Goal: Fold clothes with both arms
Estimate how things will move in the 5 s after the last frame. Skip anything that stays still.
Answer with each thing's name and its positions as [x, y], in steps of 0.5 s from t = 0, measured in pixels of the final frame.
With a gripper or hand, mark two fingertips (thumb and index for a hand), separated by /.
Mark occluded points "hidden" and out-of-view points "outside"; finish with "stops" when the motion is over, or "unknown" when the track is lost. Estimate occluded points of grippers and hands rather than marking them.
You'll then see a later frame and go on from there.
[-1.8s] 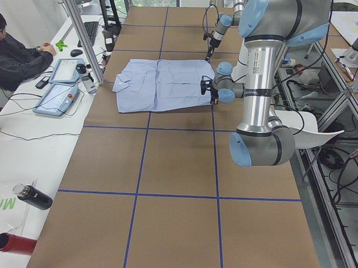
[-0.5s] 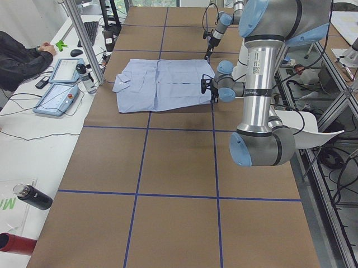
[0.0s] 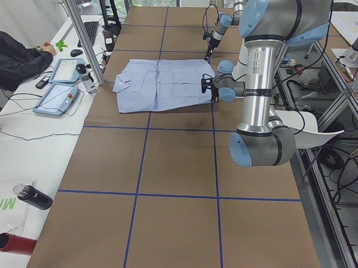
light blue shirt: [163, 85] [164, 84] [170, 83] [178, 81] [185, 80] [180, 83] [177, 84] [175, 85] [173, 85] stops
robot's left gripper: [212, 101]/[212, 101] [213, 101]/[213, 100] [215, 94]/[215, 94] [228, 76]/[228, 76] [235, 70]/[235, 70] [221, 73]/[221, 73] [198, 76]/[198, 75] [179, 77]/[179, 77] [168, 88]/[168, 87] [161, 98]/[161, 98] [154, 102]/[155, 101]
robot's right gripper: [205, 60]/[205, 59] [205, 60]/[205, 59] [206, 55]/[206, 55] [218, 36]/[218, 36] [219, 32]/[219, 32] [205, 38]/[205, 38] [192, 36]/[192, 36] [180, 34]/[180, 34] [170, 44]/[170, 43] [163, 49]/[163, 49] [160, 49]/[160, 49]

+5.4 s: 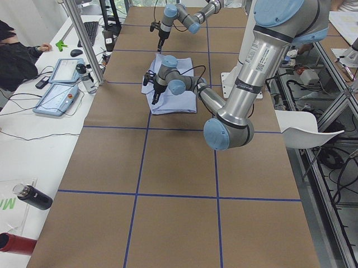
light blue shirt: [171, 85] [171, 86] [171, 86] [171, 86] [171, 86] [171, 86] [170, 86] [170, 87] [169, 87] [163, 94] [158, 100]
robot's left gripper: [154, 104]/[154, 102] [154, 106]/[156, 96] [164, 105]/[166, 93] [180, 106]/[182, 94] [187, 112]/[189, 100] [191, 113]/[192, 103] [193, 112]/[194, 104] [194, 109]/[194, 106] [190, 113]/[190, 113] [158, 125]/[158, 125] [120, 123]/[120, 123]
robot's right gripper: [159, 52]/[159, 51] [158, 55]/[160, 50] [160, 51]/[162, 46] stops

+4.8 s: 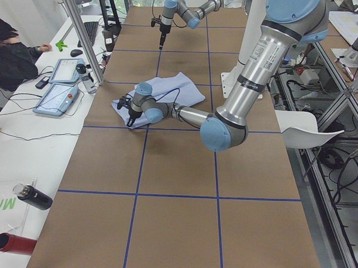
light blue shirt: [159, 99] [156, 101] [152, 102] stops
robot's left gripper: [130, 127]/[130, 126] [114, 116]/[115, 115] [122, 116]/[128, 106] [132, 121]/[139, 109] [140, 123]/[147, 111] [143, 122]/[149, 110] [145, 122]/[151, 110] stops
robot's right gripper: [161, 50]/[162, 44] [161, 50]/[163, 45] [158, 57]/[161, 51] [148, 71]/[148, 65] [145, 85]/[144, 77] [144, 92]/[142, 85] [143, 91]/[141, 86] [142, 88]/[142, 88] [141, 85]/[141, 85] [141, 81]/[141, 81] [144, 78]/[143, 76]

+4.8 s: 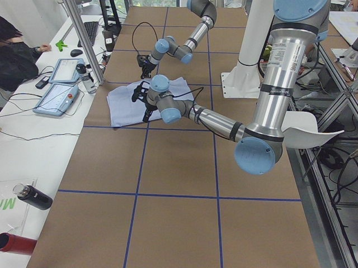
robot's left gripper: [146, 120]/[152, 108] [148, 117]/[153, 104] [170, 105]/[171, 92] [190, 104]/[187, 91] [192, 108]/[187, 97] [192, 109]/[188, 99] [195, 110]/[191, 101] [195, 109]/[192, 104] [194, 106]/[194, 106] [195, 104]/[194, 103] [195, 103]/[195, 102]
robot's right gripper: [142, 79]/[142, 78] [149, 80]/[148, 75] [160, 73]/[161, 67] [168, 66]/[170, 61] [169, 65]/[171, 61] [169, 65]/[171, 61] [169, 65]/[171, 61] [169, 66]/[171, 61] [174, 70]/[177, 65] [180, 76]/[186, 72] [182, 80]/[188, 76]

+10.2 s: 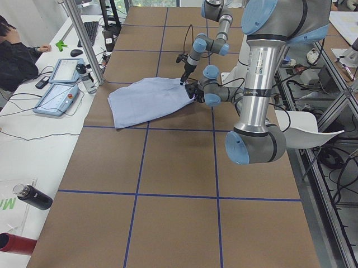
light blue shirt: [150, 102] [150, 101] [150, 101] [155, 98] [164, 94] [172, 89] [174, 87] [170, 89] [163, 92] [158, 93] [153, 93]
person's hand: [48, 46]/[51, 49] [50, 46]/[54, 50] [52, 46]/[57, 50] stops
robot's left gripper: [195, 100]/[195, 100] [195, 100]/[195, 100] [195, 99]/[195, 99] [197, 95]/[197, 95] [202, 83]/[202, 83] [209, 75]/[209, 75] [206, 74]/[206, 74] [187, 75]/[187, 74] [166, 83]/[166, 83] [154, 93]/[154, 93] [144, 95]/[144, 95]
robot's right gripper: [181, 85]/[185, 80] [181, 85]/[185, 82] [183, 84]/[183, 84] [182, 78]/[183, 77] [194, 66]/[194, 66] [203, 58]/[204, 58] [194, 58]/[194, 58] [176, 63]/[176, 63] [161, 69]/[161, 69] [153, 76]/[154, 75] [149, 76]/[150, 76]

